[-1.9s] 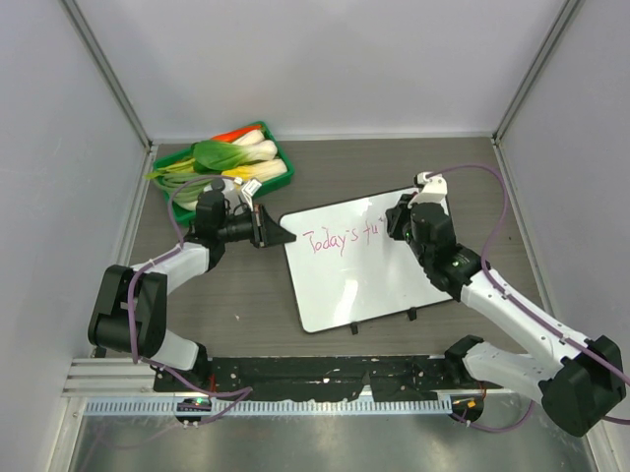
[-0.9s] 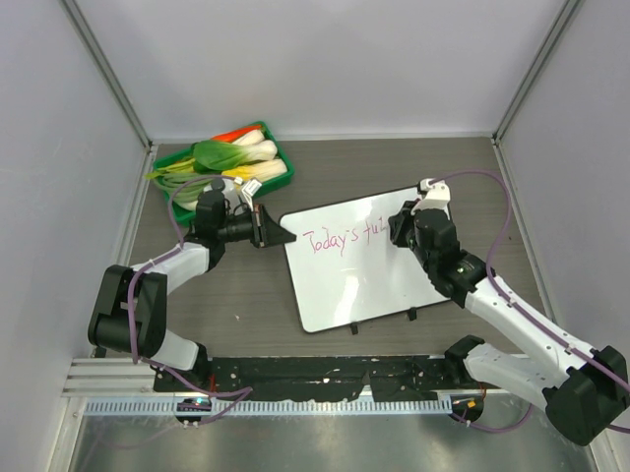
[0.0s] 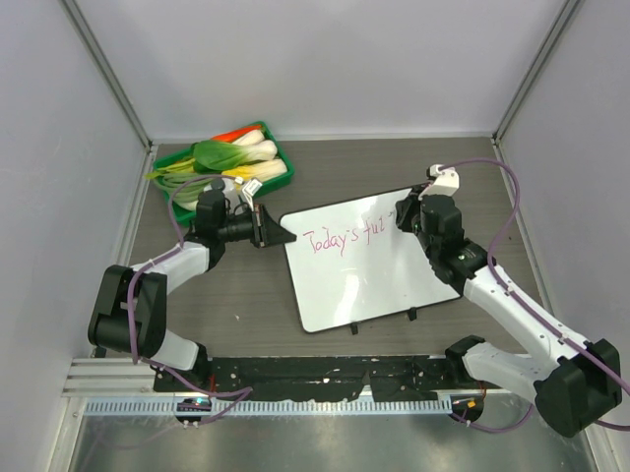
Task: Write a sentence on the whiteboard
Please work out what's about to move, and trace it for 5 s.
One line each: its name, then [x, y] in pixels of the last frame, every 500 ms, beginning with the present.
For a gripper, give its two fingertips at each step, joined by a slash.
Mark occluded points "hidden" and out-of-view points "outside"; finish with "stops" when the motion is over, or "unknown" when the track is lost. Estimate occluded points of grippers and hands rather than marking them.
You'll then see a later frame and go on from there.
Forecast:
magenta marker: [412, 202] [409, 201] [409, 207] [410, 216] [413, 216] [418, 210] [426, 207] [424, 206] [424, 213] [424, 207] [427, 204]
robot's right gripper: [399, 204]/[403, 205] [395, 204]/[399, 204] [396, 211]/[400, 211] [396, 220]/[400, 221] [398, 219]/[403, 220] [404, 211]/[409, 212] [413, 210]/[418, 211] [411, 209]/[416, 210] [412, 218]/[416, 218] [412, 211]/[416, 212] [415, 207]/[419, 207]

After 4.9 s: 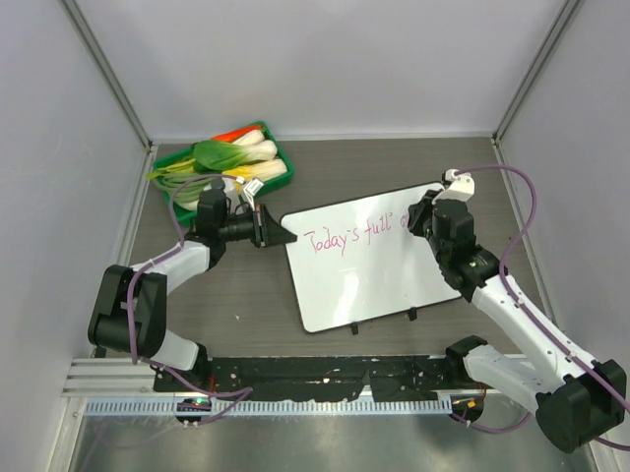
robot's right gripper: [413, 208]/[417, 208] [423, 200]/[427, 201] [419, 200]/[423, 201] [415, 202]/[419, 202] [416, 213]/[420, 214] [414, 223]/[418, 224] [417, 215]/[422, 216] [414, 211]/[418, 212] [416, 210]/[420, 211] [423, 207]/[427, 208] [423, 208]/[427, 209]

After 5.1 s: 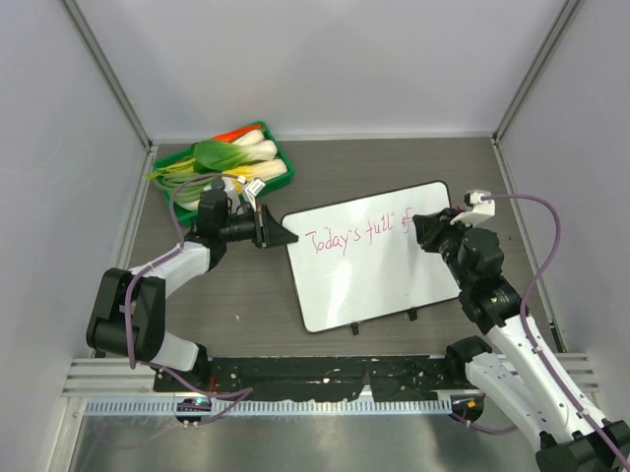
magenta marker: [434, 215] [425, 217] [424, 217] [426, 218] [422, 221] [418, 223] stops
robot's left gripper: [295, 238]/[297, 239] [296, 238]/[298, 238] [284, 239]/[298, 245] [265, 248]/[285, 248] [271, 263]/[288, 261] [285, 260]/[296, 258] [300, 259]/[306, 259] [305, 262]/[308, 262] [312, 258]/[312, 258] [314, 252]/[314, 252] [312, 252]/[314, 252]
robot's right gripper: [417, 216]/[421, 217] [406, 216]/[410, 216] [408, 217]/[412, 217] [408, 218]/[411, 218] [400, 224]/[404, 224] stops

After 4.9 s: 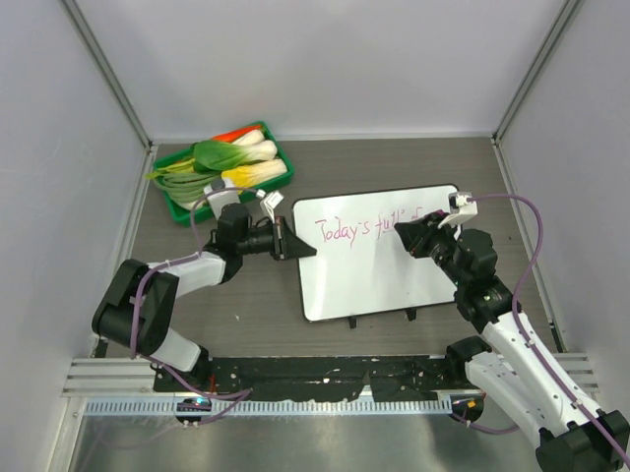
magenta marker: [413, 223] [406, 226] [399, 229] [396, 231] [410, 226] [403, 229] [398, 230] [404, 228] [388, 239] stops
robot's right gripper: [398, 224]/[401, 224] [395, 226]/[399, 226] [380, 232]/[384, 232] [380, 234]/[383, 233] [393, 227]/[397, 227] [388, 232]/[391, 231] [383, 233]/[387, 232] [389, 230]/[393, 230] [375, 242]/[379, 241] [372, 235]/[376, 234] [371, 238]/[375, 237]

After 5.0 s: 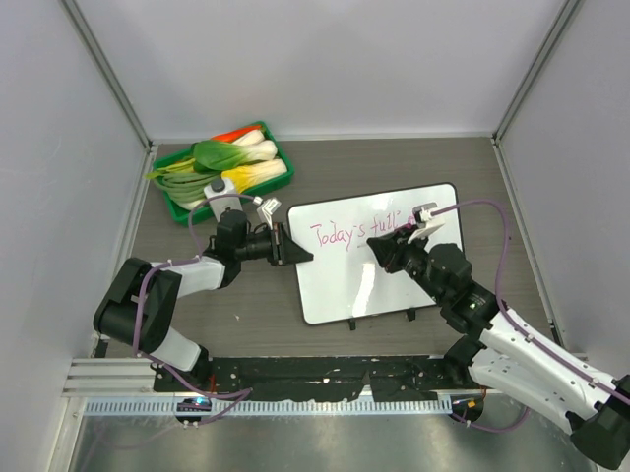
magenta marker: [385, 236] [370, 245] [362, 246] [355, 248] [354, 248] [346, 253] [346, 255] [348, 262] [346, 267] [345, 261] [345, 251]
robot's right gripper: [369, 240]/[373, 239] [349, 252]/[353, 251] [339, 254]/[343, 253] [342, 250]/[346, 248] [338, 251]/[342, 249] [331, 257]/[335, 255] [331, 259]/[335, 257] [334, 266]/[338, 264] [331, 279]/[335, 276] [328, 260]/[332, 258] [332, 254]/[336, 252]

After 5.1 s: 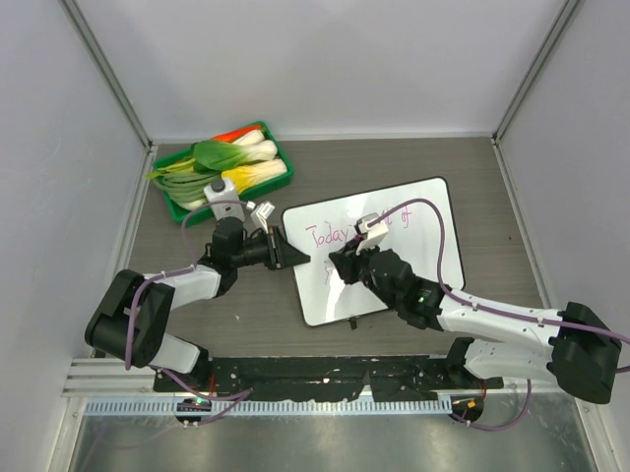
magenta marker: [345, 250] [346, 252] [346, 253] [352, 254] [353, 259] [353, 257] [358, 251] [357, 250] [358, 252] stops
robot's right gripper: [331, 254]/[335, 253] [332, 258]/[336, 257] [334, 257]/[338, 256] [340, 259]/[344, 257] [339, 264]/[343, 263] [338, 262]/[342, 261] [344, 256]/[347, 255] [344, 254]/[348, 253] [345, 254]/[348, 253] [345, 257]/[349, 256] [345, 262]/[349, 262]

